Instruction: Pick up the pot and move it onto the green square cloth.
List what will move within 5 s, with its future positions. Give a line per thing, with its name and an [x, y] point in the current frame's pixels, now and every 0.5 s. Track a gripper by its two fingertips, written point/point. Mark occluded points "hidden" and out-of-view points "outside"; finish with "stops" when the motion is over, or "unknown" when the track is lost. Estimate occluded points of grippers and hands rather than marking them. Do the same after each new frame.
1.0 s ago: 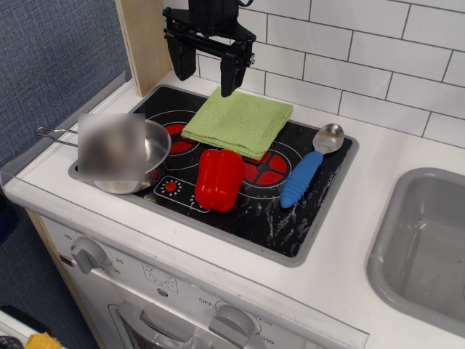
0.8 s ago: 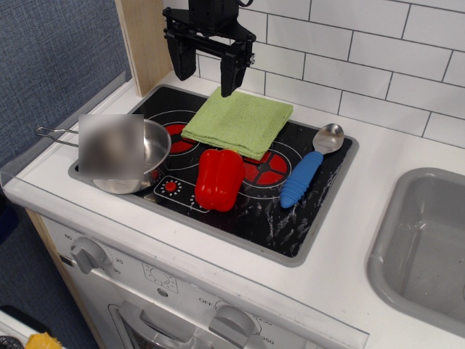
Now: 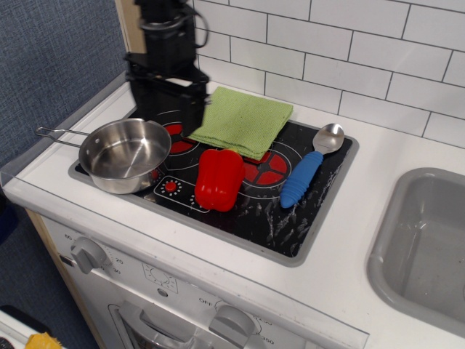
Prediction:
silver pot with wire handle: [124, 155] [124, 155] [124, 155] [128, 158] [115, 161] [131, 115] [201, 82] [214, 112] [218, 106] [229, 107] [234, 108]
black robot gripper: [147, 119]/[189, 136] [141, 145]/[181, 162] [145, 172]/[184, 191] [154, 179]/[172, 191] [142, 180]/[152, 188] [159, 131]/[169, 138] [229, 100]/[238, 107] [240, 127]/[249, 134] [243, 124]/[253, 130] [250, 125]/[263, 134] [240, 124]/[272, 143]

